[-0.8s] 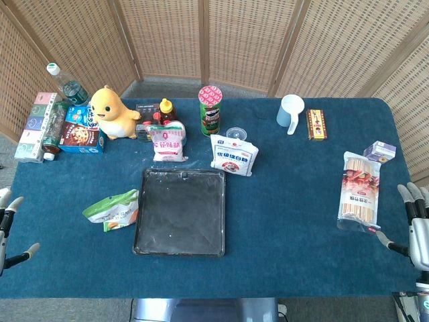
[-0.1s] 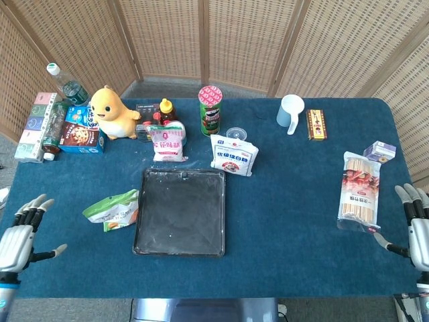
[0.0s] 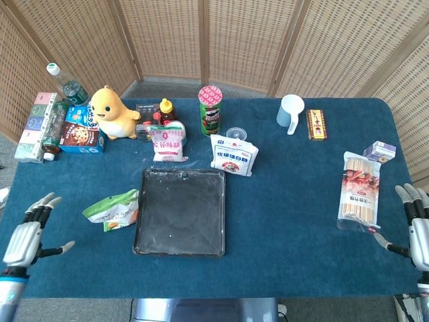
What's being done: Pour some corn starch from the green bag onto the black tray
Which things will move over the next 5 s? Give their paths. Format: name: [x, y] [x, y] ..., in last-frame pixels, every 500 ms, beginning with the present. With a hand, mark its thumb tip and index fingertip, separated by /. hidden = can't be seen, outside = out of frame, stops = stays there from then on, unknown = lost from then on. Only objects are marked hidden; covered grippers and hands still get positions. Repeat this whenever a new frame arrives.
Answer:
green and white corn starch bag: [115, 211] [116, 211] [115, 209] [105, 200] [117, 214] [126, 222] [136, 217] [141, 208] [149, 203] [122, 194] [114, 190]
left robot hand: [74, 242]/[61, 198] [103, 234]/[93, 195] [124, 226]/[117, 192] [109, 216]/[108, 192] [114, 212]/[119, 201] [117, 194]/[132, 198] [127, 184]/[146, 192] [137, 180]/[156, 187] [132, 168]/[151, 177] [116, 185]/[121, 177] [114, 201]/[113, 180]
right robot hand: [375, 234]/[396, 187] [375, 234]/[397, 187] [375, 234]/[397, 187] [373, 234]/[394, 187] [371, 235]/[391, 188] [370, 235]/[389, 188] [371, 235]/[390, 188] [372, 235]/[392, 187] [371, 235]/[390, 188] [369, 235]/[388, 188] [368, 235]/[385, 188]

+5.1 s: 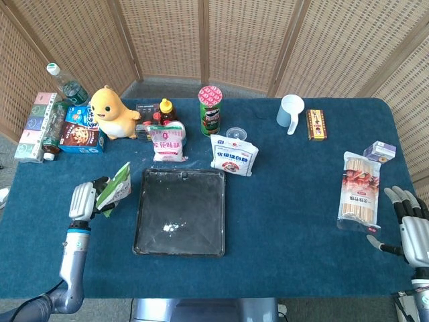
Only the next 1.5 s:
green and white corn starch bag: [115, 190] [121, 193] [122, 205] [126, 221]
left robot hand: [115, 205]/[114, 181] [118, 210]/[108, 168] [107, 221]/[96, 175] [77, 229]/[64, 182]

